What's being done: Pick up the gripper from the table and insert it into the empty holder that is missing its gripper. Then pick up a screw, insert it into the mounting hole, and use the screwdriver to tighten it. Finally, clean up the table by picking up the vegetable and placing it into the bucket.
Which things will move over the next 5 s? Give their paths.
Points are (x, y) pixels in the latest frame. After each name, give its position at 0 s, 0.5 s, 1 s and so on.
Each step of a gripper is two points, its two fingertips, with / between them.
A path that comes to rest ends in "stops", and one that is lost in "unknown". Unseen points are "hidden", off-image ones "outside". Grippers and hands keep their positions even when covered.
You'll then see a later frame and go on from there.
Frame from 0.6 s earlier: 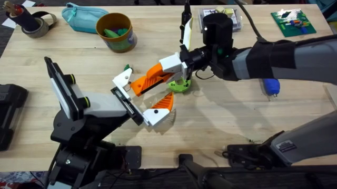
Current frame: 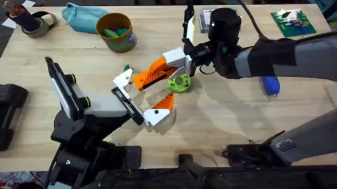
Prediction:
orange ribbed gripper finger: (148, 78) (147, 78) (145, 79) (143, 78) (143, 79) (146, 81) (150, 82) stops
left gripper: (173, 92)/(151, 67) (174, 92)/(152, 67) (174, 92)/(152, 67) (172, 89)/(149, 65) (171, 88)/(149, 65) (173, 92)/(152, 68) (176, 98)/(158, 71) (177, 100)/(160, 72) (180, 108)/(164, 81) stops
right gripper: (148, 71)/(151, 78) (147, 71)/(150, 78) (145, 71)/(148, 78) (143, 70)/(146, 77) (143, 72)/(146, 78) (145, 74)/(148, 81) (150, 76)/(152, 82) (150, 77)/(153, 82) (146, 79)/(149, 86) stops

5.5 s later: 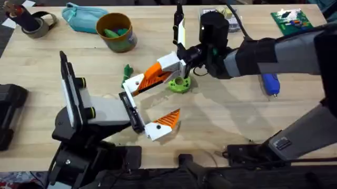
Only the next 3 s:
right gripper: (144, 77)/(147, 83) (144, 77)/(147, 83) (143, 73)/(152, 83) (147, 63)/(156, 74) (154, 48)/(159, 60) (165, 36)/(175, 45) (188, 41)/(207, 39)

